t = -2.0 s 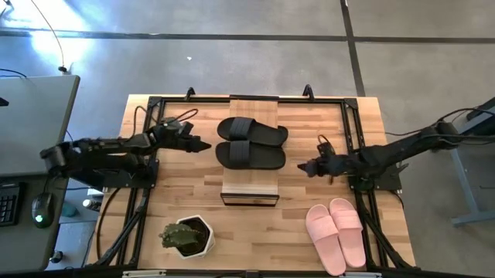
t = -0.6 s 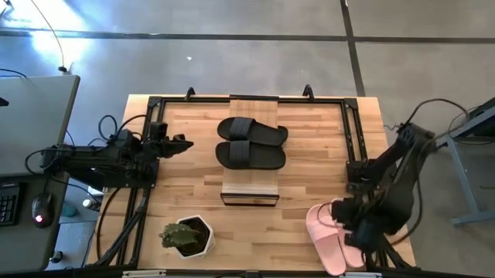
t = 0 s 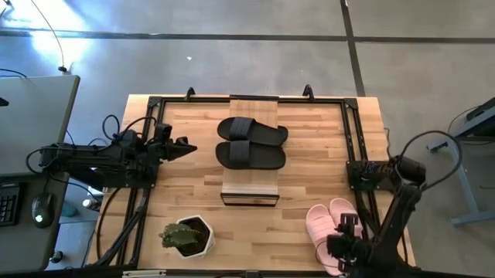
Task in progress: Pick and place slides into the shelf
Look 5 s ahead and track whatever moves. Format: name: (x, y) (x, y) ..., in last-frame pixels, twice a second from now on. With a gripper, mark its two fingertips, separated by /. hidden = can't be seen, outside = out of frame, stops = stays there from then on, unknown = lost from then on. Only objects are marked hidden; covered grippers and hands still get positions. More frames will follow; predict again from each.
pink slide sandal: (325, 239) (324, 239) (322, 239) (318, 235) (318, 220) (315, 199) (286, 184) (257, 168) (245, 164) (243, 164) (240, 162)
robot's left gripper: (197, 149)/(193, 150) (197, 149)/(194, 151) (197, 149)/(194, 151) (196, 155)/(192, 155) (188, 154)/(183, 154) (184, 154)/(178, 152) (187, 162)/(184, 159) (198, 155)/(195, 150) (204, 153)/(202, 149) (208, 158)/(205, 151) (209, 161)/(207, 157)
robot's right gripper: (335, 239)/(335, 228) (330, 239)/(331, 228) (323, 227)/(324, 220) (323, 217)/(323, 216) (315, 203)/(315, 203) (315, 163)/(315, 163) (265, 144)/(265, 144) (228, 146)/(228, 146) (229, 152)/(229, 152) (226, 156)/(226, 156) (222, 154)/(222, 154)

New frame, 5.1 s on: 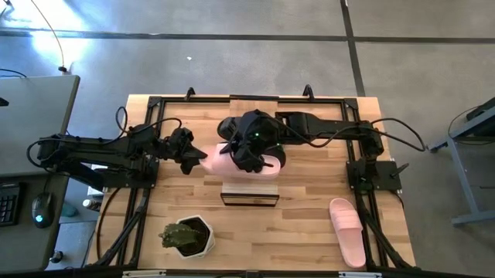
pink slide sandal: (239, 161) (239, 159) (240, 157) (232, 147) (218, 137) (203, 148) (188, 159) (184, 167) (198, 172) (211, 177) (224, 180)
robot's left gripper: (209, 161)/(208, 158) (209, 160)/(208, 159) (209, 157)/(209, 157) (205, 149)/(205, 149) (184, 132)/(183, 132) (150, 126)/(150, 126) (148, 146)/(148, 146) (165, 167)/(165, 167) (174, 170)/(174, 169) (189, 174)/(189, 174) (202, 177)/(203, 177)
robot's right gripper: (222, 154)/(222, 154) (222, 153)/(222, 153) (231, 163)/(226, 153) (250, 155)/(245, 143) (277, 143)/(278, 129) (287, 136)/(288, 128) (301, 129)/(302, 127) (320, 137)/(320, 137) (312, 169)/(312, 169) stops

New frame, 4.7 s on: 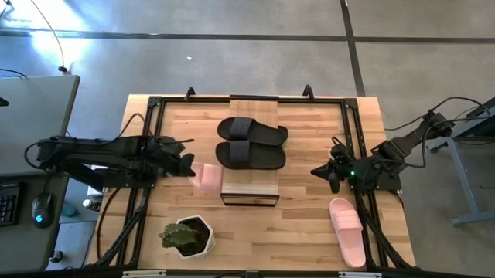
pink slide sandal: (217, 178) (229, 182) (236, 184) (236, 185) (236, 186) (236, 187) (236, 187) (236, 188) (237, 189) stops
robot's left gripper: (194, 176)/(195, 176) (207, 180)/(208, 179) (211, 184)/(211, 184) (209, 185)/(212, 185) (204, 185)/(210, 186) (199, 183)/(205, 184) (196, 169)/(201, 170) (200, 171)/(201, 172) (206, 181)/(206, 181) stops

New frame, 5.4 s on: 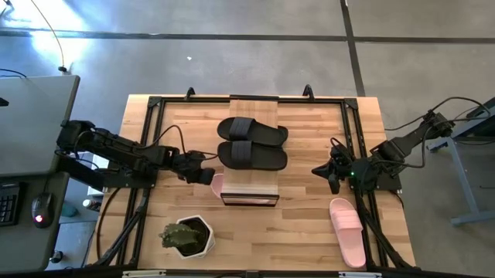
robot's left gripper: (211, 182)/(211, 182) (212, 180)/(212, 180) (208, 173)/(208, 173) (215, 179)/(215, 179) (215, 181)/(215, 181) (213, 176)/(213, 176) (213, 171)/(213, 171) (213, 171)/(213, 171) (213, 172)/(213, 172) (208, 168)/(208, 168) (207, 174)/(207, 174)
robot's right gripper: (312, 171)/(312, 171) (312, 171)/(312, 171) (312, 171)/(312, 171) (312, 171)/(312, 171) (312, 171)/(312, 171) (309, 164)/(309, 164) (295, 161)/(295, 161) (287, 161)/(287, 161) (307, 165)/(307, 165) (335, 189)/(335, 189) (353, 228)/(353, 226)

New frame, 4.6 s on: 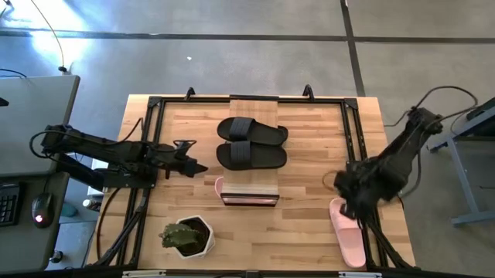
pink slide sandal: (348, 232) (348, 232) (347, 228) (345, 223) (340, 218) (335, 215) (326, 206) (310, 192) (275, 169) (248, 157) (241, 156)
robot's left gripper: (208, 169)/(208, 169) (207, 175)/(207, 175) (206, 178)/(206, 178) (206, 178)/(206, 178) (206, 178)/(206, 178) (208, 179)/(208, 179) (203, 173)/(203, 173) (202, 174)/(200, 171) (203, 154)/(198, 149) (204, 150)/(200, 145) (205, 155)/(203, 150)
robot's right gripper: (340, 196)/(340, 196) (355, 231)/(356, 227) (354, 229)/(356, 221) (351, 216)/(354, 209) (346, 210)/(346, 210) (345, 202)/(345, 202) (332, 201)/(332, 201) (319, 175)/(319, 175) (276, 156)/(276, 156) (241, 144)/(241, 144) (237, 145)/(237, 145)

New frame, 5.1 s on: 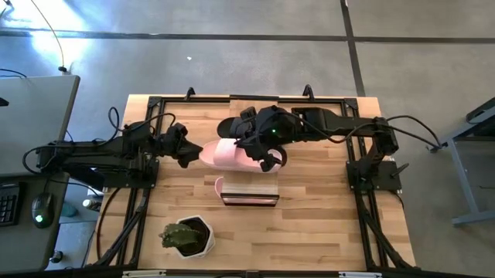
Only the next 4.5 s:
pink slide sandal: (240, 157) (236, 157) (235, 157) (235, 156) (232, 153) (212, 144) (188, 134) (163, 124) (172, 149) (183, 159)
robot's left gripper: (206, 155)/(203, 150) (208, 158)/(206, 153) (208, 156)/(207, 155) (207, 155)/(207, 154) (207, 154)/(207, 154) (193, 144)/(192, 144) (169, 130)/(169, 130) (139, 127)/(139, 127) (150, 150)/(151, 150) (168, 158)/(168, 158)
robot's right gripper: (236, 145)/(236, 145) (232, 145)/(232, 145) (232, 146)/(232, 146) (234, 146)/(233, 144) (245, 150)/(242, 139) (271, 132)/(270, 119) (291, 129)/(292, 117) (301, 122)/(305, 111) (324, 131)/(324, 130) (317, 164)/(317, 164)

